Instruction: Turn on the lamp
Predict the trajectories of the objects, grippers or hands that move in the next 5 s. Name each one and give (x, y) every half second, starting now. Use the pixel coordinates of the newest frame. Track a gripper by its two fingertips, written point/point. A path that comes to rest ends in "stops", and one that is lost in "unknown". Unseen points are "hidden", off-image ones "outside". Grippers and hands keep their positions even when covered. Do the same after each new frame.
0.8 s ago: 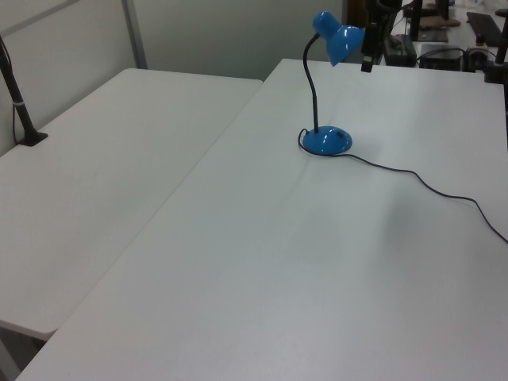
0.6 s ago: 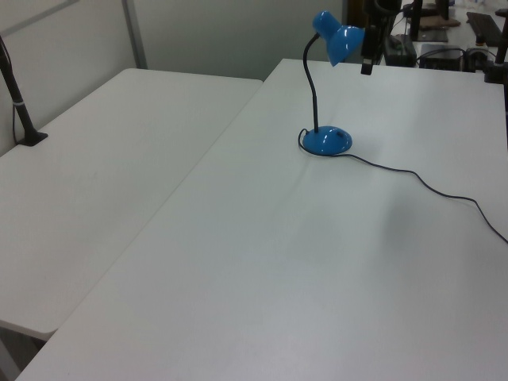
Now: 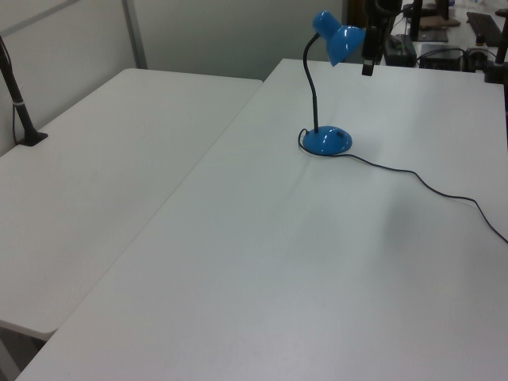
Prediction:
gripper: (375, 61)/(367, 75) (375, 62)/(367, 76) (379, 67)/(380, 81) (385, 68)/(388, 82) (396, 95)/(397, 99) (375, 126)/(375, 126) (350, 138)/(350, 138) (334, 132)/(334, 132) (337, 124)/(337, 124) (339, 126)/(339, 126) (340, 130)/(339, 130)

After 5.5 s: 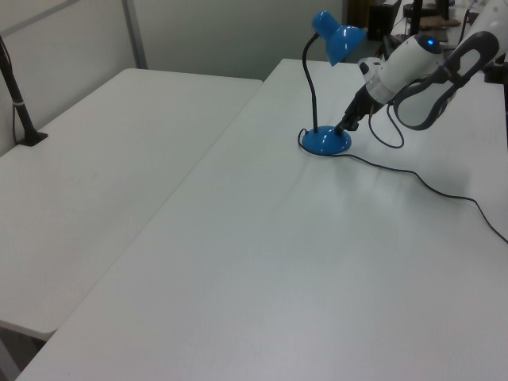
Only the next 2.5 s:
gripper: (338, 130)/(338, 130) (335, 129)/(335, 129) (343, 122)/(343, 122) (367, 133)/(367, 135) (384, 80)/(383, 94) (372, 58)/(363, 72)

